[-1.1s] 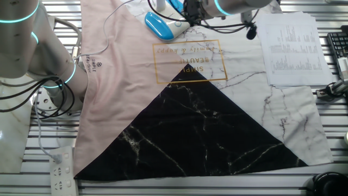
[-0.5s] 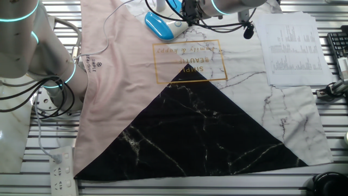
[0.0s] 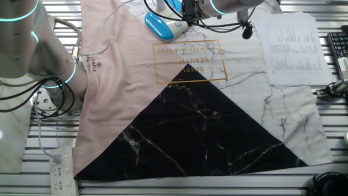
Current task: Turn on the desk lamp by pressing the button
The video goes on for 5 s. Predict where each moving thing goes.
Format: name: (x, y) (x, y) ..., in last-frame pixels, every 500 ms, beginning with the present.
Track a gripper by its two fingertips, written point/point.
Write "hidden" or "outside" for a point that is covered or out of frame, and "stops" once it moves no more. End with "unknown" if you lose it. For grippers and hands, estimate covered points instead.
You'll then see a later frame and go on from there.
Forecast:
gripper: (181, 13)/(181, 13) (181, 13)/(181, 13) (179, 13)/(179, 13) (175, 14)/(175, 14) (173, 16)/(173, 16) (172, 17)/(172, 17) (178, 18)/(178, 18) (179, 20)/(179, 20) stops

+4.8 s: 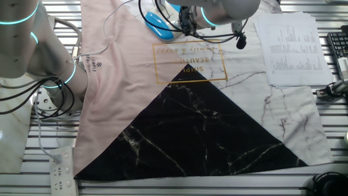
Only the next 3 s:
gripper: (179, 22)/(179, 22) (177, 21)/(177, 21) (177, 21)/(177, 21) (177, 21)/(177, 21) (176, 15)/(176, 15) (181, 6)/(181, 6) outside

